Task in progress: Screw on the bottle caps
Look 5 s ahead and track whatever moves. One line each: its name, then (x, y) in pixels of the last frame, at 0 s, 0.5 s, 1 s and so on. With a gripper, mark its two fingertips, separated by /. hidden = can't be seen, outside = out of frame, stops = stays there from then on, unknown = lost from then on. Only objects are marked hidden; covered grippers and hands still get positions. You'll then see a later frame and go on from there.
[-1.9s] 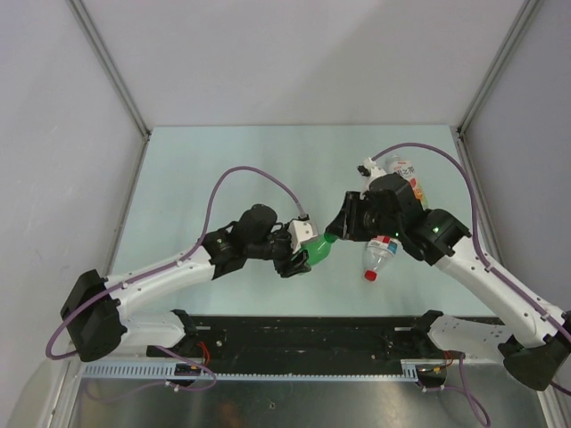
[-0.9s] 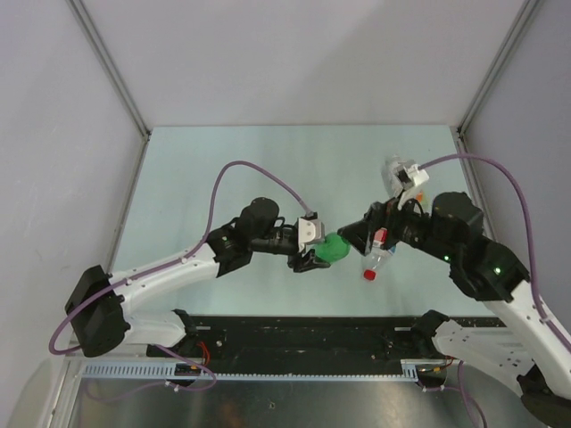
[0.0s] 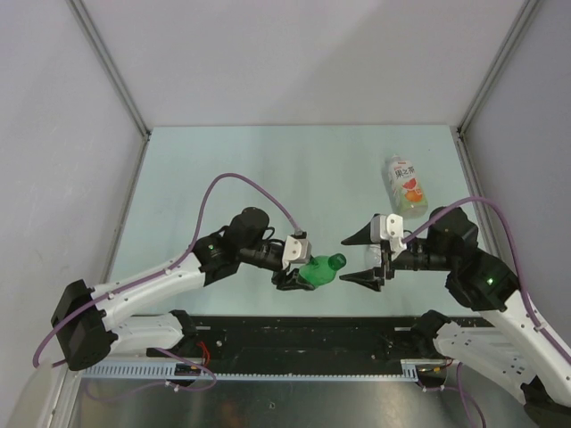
green bottle: (320, 270) (320, 270) (318, 262) (315, 233) (315, 221) (319, 251) (319, 263) (315, 261) (310, 231) (311, 229) (314, 242)
robot's left gripper: (318, 267)/(315, 288) (318, 268)/(315, 288) (315, 261)/(314, 282) (299, 226)/(308, 243) (305, 216)/(314, 233) (312, 247)/(313, 268) (313, 260)/(311, 281) (312, 260)/(310, 280) (294, 222)/(301, 241) (298, 211)/(307, 229) (306, 241)/(309, 262)
robot's right gripper: (339, 275)/(340, 243) (335, 269)/(335, 249) (333, 257)/(335, 247) (325, 209)/(333, 210) (322, 193)/(348, 191) (341, 265)/(350, 223) (335, 271)/(337, 240) (333, 263)/(333, 251) (321, 211)/(328, 210) (318, 198)/(341, 199) (339, 269)/(343, 230)

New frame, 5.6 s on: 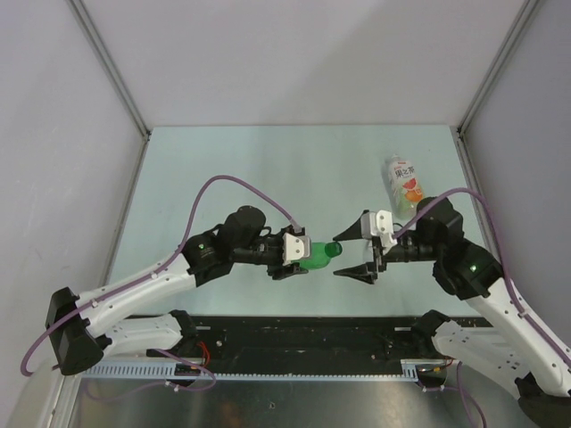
green bottle: (317, 256) (313, 248) (308, 229) (309, 229) (312, 241) (312, 251) (311, 257) (308, 241) (306, 225) (309, 228) (315, 249)
robot's left gripper: (307, 250)/(308, 271) (305, 250)/(306, 271) (286, 220)/(295, 238) (289, 215)/(299, 232) (300, 243)/(304, 263) (301, 249)/(303, 269) (299, 250)/(301, 271) (284, 226)/(293, 244) (282, 217)/(292, 233) (298, 221)/(306, 239) (305, 244)/(308, 264)
robot's right gripper: (334, 271)/(333, 240) (328, 255)/(329, 244) (316, 208)/(323, 210) (314, 199)/(338, 197) (338, 268)/(344, 228) (329, 268)/(330, 236) (327, 252)/(327, 246) (312, 217)/(317, 215) (317, 204)/(321, 207) (320, 212)/(338, 197) (339, 274)/(338, 234)

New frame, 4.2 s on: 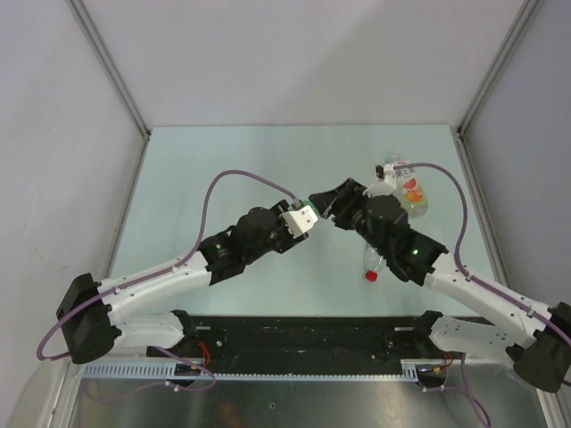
green bottle: (305, 217) (312, 239) (315, 252) (316, 256) (313, 252) (309, 236) (309, 226) (317, 224) (343, 226) (353, 226) (357, 230)
robot's left gripper: (288, 214)/(299, 230) (303, 235)/(308, 256) (305, 247)/(308, 268) (305, 250)/(307, 271) (305, 252)/(306, 272) (293, 233)/(299, 252) (290, 227)/(299, 244) (293, 222)/(302, 239) (261, 200)/(291, 217) (231, 207)/(261, 207) (233, 211)/(262, 210)
robot's right gripper: (312, 195)/(328, 203) (334, 257)/(340, 219) (337, 273)/(335, 236) (333, 265)/(332, 241) (330, 256)/(330, 244) (318, 226)/(324, 221) (319, 213)/(327, 212) (318, 206)/(322, 205) (347, 207)/(355, 207) (355, 208)/(363, 207) (353, 214)/(368, 214)

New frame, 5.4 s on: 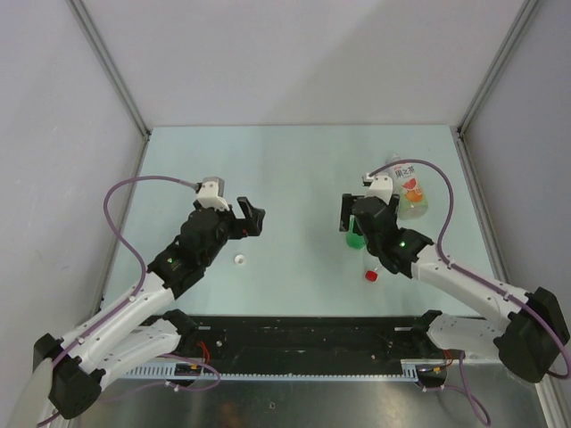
white bottle cap: (239, 259) (239, 259) (239, 259) (239, 259) (241, 259) (248, 259) (262, 238) (276, 216) (282, 220) hidden hidden
robot's left gripper: (234, 211)/(262, 210) (237, 212)/(266, 213) (232, 216)/(261, 214) (216, 253)/(236, 244) (226, 263)/(239, 258) (244, 260)/(246, 259) (257, 262)/(257, 262) (276, 214)/(276, 214) (278, 217)/(278, 217) stops
robot's right gripper: (347, 212)/(377, 212) (390, 176)/(422, 183) (402, 191)/(432, 192) (403, 190)/(433, 191) (405, 187)/(436, 190) (410, 176)/(442, 182) (408, 176)/(439, 183) (317, 205)/(334, 198) (285, 218)/(287, 214) (280, 217)/(280, 215) (279, 223)/(280, 222)

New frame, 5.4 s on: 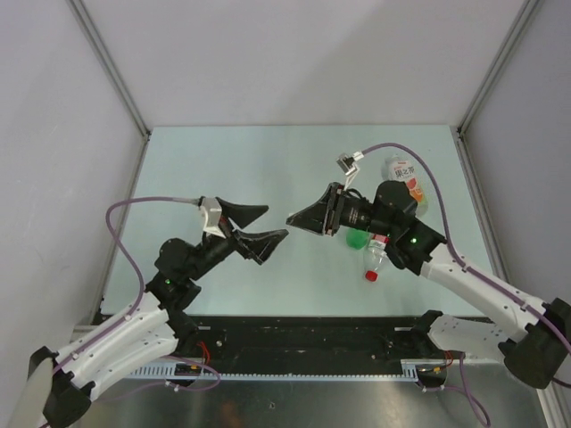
large clear bottle with fruit label: (406, 186) (406, 186) (406, 186) (406, 186) (406, 186) (404, 178) (400, 153) (396, 129) (299, 177) (285, 190) (277, 198)
robot's left gripper: (268, 206)/(286, 229) (234, 231)/(260, 229) (231, 231)/(257, 228) (233, 228)/(259, 225) (236, 228)/(263, 226) (238, 229)/(265, 229) (240, 229)/(267, 229) (250, 215)/(274, 220) (274, 192)/(287, 214) (275, 192)/(283, 215) (279, 188)/(286, 210)
robot's right gripper: (287, 219)/(290, 218) (301, 259)/(310, 255) (292, 270)/(310, 262) (310, 196)/(342, 190) (406, 178)/(436, 178) (399, 191)/(427, 189) (399, 196)/(422, 195) (392, 150)/(412, 150) (306, 203)/(311, 188) (288, 230)/(288, 212) (286, 226)/(286, 208)

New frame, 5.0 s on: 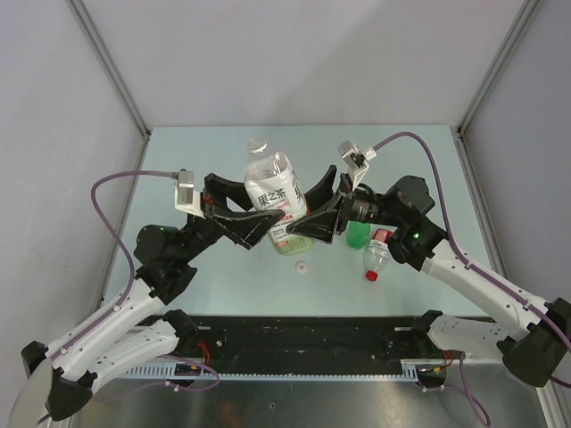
white bottle cap: (302, 267) (302, 267) (302, 267) (302, 267) hidden hidden hidden hidden (336, 241) (334, 254) (331, 256)
large clear bottle with fruit label: (277, 198) (277, 197) (264, 209) (248, 219) (232, 218) (233, 219) (246, 225) (288, 252) (297, 267) (298, 270) (297, 272)
robot's left gripper: (279, 188)/(286, 210) (280, 185)/(287, 209) (267, 198)/(281, 216) (231, 216)/(255, 220) (218, 214)/(243, 216) (219, 215)/(244, 217) (233, 214)/(257, 223) (287, 246)/(293, 273) (297, 256)/(297, 285) (299, 258)/(298, 287) (300, 262)/(298, 290)
robot's right gripper: (286, 226)/(286, 208) (285, 225)/(284, 204) (300, 225)/(316, 203) (294, 257)/(320, 243) (293, 269)/(311, 260) (297, 268)/(307, 263) (303, 263)/(311, 259) (335, 221)/(340, 216) (335, 246)/(336, 238) (334, 257)/(335, 249) (329, 262)/(329, 254)

